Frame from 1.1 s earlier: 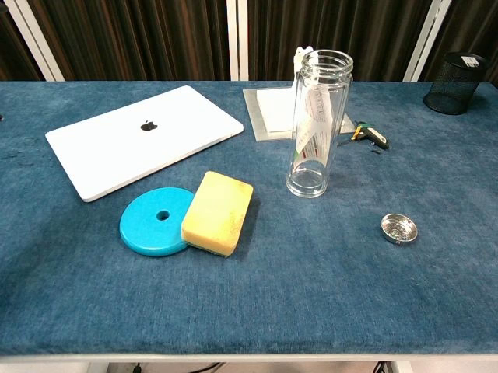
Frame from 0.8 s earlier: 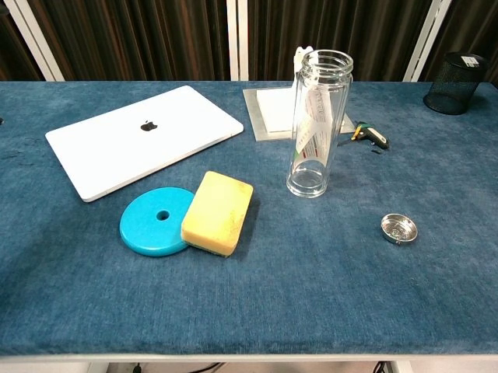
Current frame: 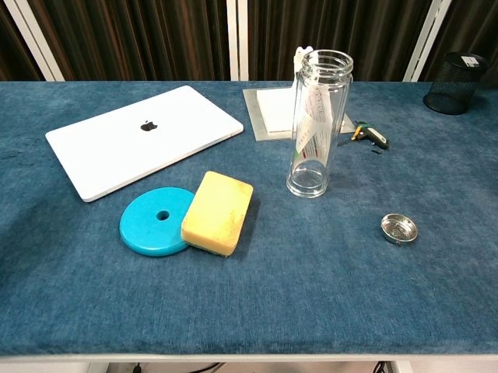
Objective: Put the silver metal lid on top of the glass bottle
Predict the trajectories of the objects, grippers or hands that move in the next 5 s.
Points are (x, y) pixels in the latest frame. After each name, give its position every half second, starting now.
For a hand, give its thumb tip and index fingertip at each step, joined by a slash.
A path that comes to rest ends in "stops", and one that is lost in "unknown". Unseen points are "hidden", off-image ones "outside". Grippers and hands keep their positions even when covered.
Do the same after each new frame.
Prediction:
silver metal lid: (398, 229) (398, 229) (398, 229) (398, 229) (398, 229) (398, 229) (400, 230) (403, 215) (426, 106) (382, 28) (344, 33)
black and silver robot hand: outside (450, 224)/(425, 194) (419, 231)/(403, 209) (409, 227)/(400, 215) (406, 225)/(399, 216) (403, 223)/(400, 219) (405, 222)/(402, 219) (411, 211)/(408, 207) (442, 98)/(437, 92) (391, 10)/(385, 8) (349, 15)/(343, 14)

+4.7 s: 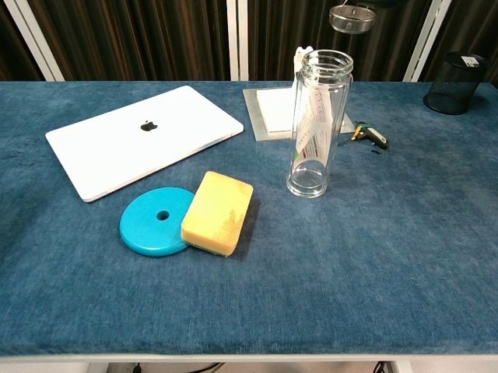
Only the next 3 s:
silver metal lid: (352, 19) (339, 43) (330, 59) (328, 59) (326, 69) (326, 75) (326, 75)
black and silver robot hand: (358, 2)/(352, 0) (342, 24)/(338, 23) (332, 40)/(328, 38) (334, 46)/(331, 43) (337, 50)/(330, 46) (341, 38)/(317, 27) (424, 26)/(402, 4)

